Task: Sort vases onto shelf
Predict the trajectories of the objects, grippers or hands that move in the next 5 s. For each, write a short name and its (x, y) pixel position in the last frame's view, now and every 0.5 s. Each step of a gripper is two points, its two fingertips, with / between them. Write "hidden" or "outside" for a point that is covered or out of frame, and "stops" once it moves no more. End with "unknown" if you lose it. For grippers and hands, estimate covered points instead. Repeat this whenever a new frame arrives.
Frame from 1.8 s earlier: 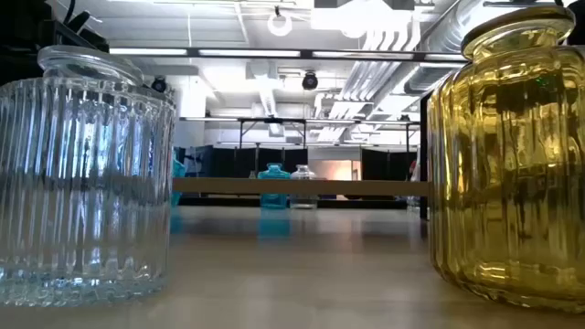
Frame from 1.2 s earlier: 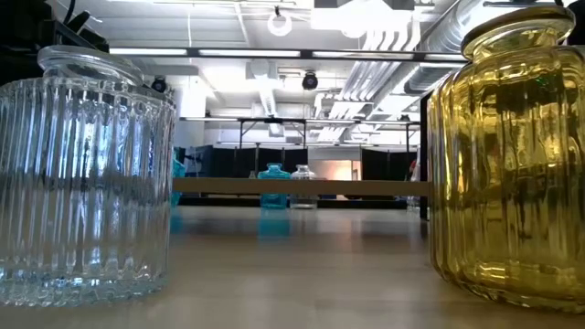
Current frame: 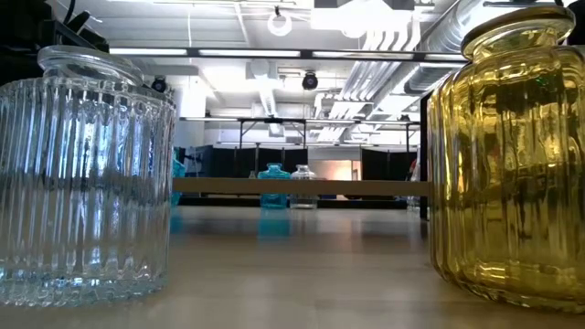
robot's left gripper: (161, 98)/(161, 98) (161, 85)/(161, 85) (158, 47)/(158, 47) (199, 63)/(199, 63) (209, 89)/(209, 89) (180, 119)/(180, 119) (171, 132)/(172, 133) (169, 146)/(167, 148) (165, 148)/(163, 150) (165, 143)/(164, 146) (165, 149)/(166, 151)

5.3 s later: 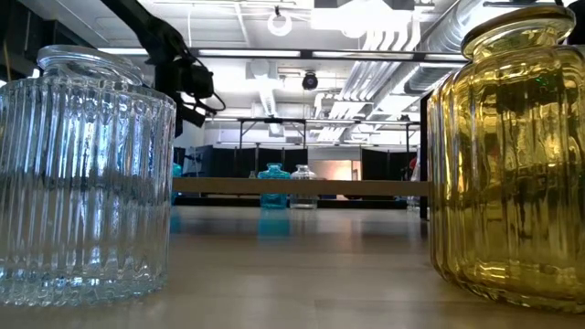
blue embossed glass vase: (165, 177) (165, 175) (183, 141) (200, 107) (201, 114) (198, 132) (195, 132) (191, 133) stops
robot's left gripper: (164, 158)/(164, 160) (165, 154)/(165, 155) (186, 117)/(185, 117) (205, 69)/(203, 69) (190, 85)/(187, 85) (198, 102)/(196, 102) (197, 105)/(194, 105) (186, 104)/(173, 102) (186, 102)/(175, 102) (190, 98)/(176, 96) (192, 84)/(181, 80)

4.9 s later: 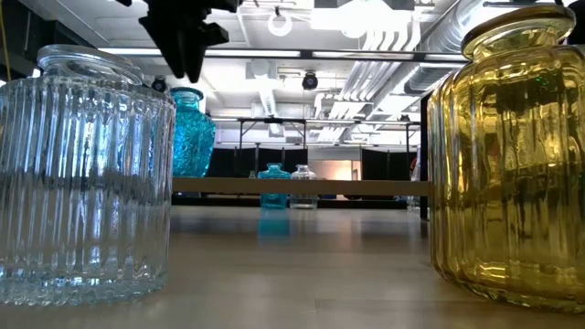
robot's left gripper: (194, 83)/(181, 80) (184, 63)/(183, 63) (186, 93)/(186, 93) (202, 98)/(202, 98) (214, 75)/(214, 75) (206, 73)/(203, 69) (201, 73)/(198, 69) (203, 73)/(200, 69) (257, 34)/(257, 33) (279, 43)/(279, 43) (283, 41)/(283, 41)

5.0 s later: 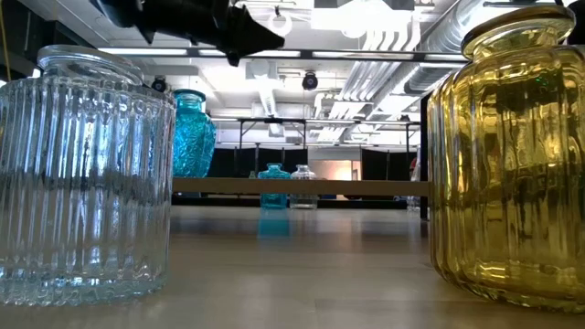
robot's left gripper: (283, 41)/(283, 41) (265, 32)/(265, 32) (253, 23)/(253, 23) (254, 25)/(254, 25) (241, 38)/(241, 38) (225, 48)/(225, 48) (216, 65)/(216, 65) (211, 69)/(211, 69) stops
robot's right gripper: (445, 99)/(445, 99) (445, 99)/(445, 99) (445, 99)/(445, 99) (445, 99)/(445, 99) (445, 99)/(445, 99) (445, 99)/(445, 99) (445, 98)/(445, 99) (452, 84)/(452, 84) (442, 104)/(446, 109) (421, 124)/(440, 128) (410, 147)/(430, 149)

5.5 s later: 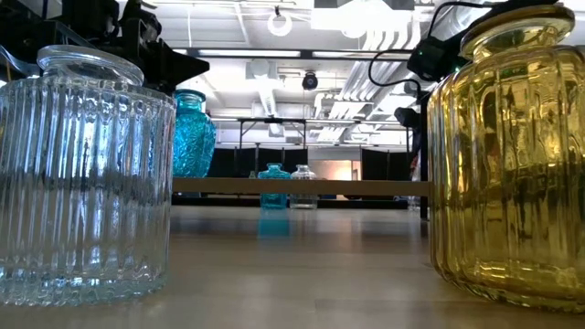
clear tapered glass vase: (421, 180) (386, 152) (350, 123) (313, 113) (271, 130) (258, 133) stops
robot's left gripper: (210, 65)/(210, 65) (210, 65)/(210, 65) (210, 65)/(210, 65) (210, 64)/(210, 64) (210, 65)/(210, 65) (210, 65)/(210, 65) (210, 65)/(210, 65) (210, 65)/(210, 65) (210, 64)/(210, 64) (210, 61)/(210, 61) (196, 7)/(196, 7)
robot's right gripper: (415, 152)/(431, 154) (416, 152)/(426, 153) (369, 94)/(377, 97) (289, 57)/(297, 65) (248, 91)/(256, 96) (246, 90)/(254, 95) (246, 95)/(255, 100) (241, 90)/(254, 99) (250, 40)/(260, 50) (343, 4)/(343, 4) (362, 30)/(362, 30)

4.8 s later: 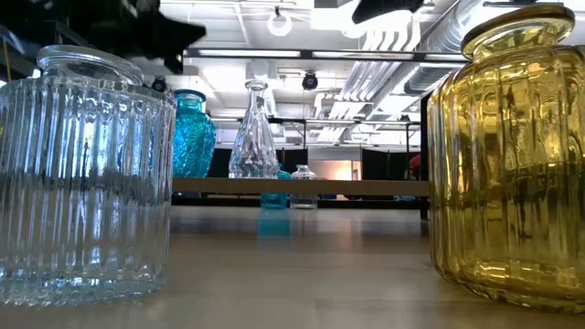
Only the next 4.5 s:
robot's left gripper: (206, 30)/(206, 30) (188, 21)/(188, 21) (184, 37)/(184, 37) outside outside outside outside outside outside outside
robot's right gripper: (352, 23)/(352, 23) (376, 25)/(376, 25) (390, 25)/(390, 25) (381, 30)/(381, 30) (374, 14)/(374, 14) stops

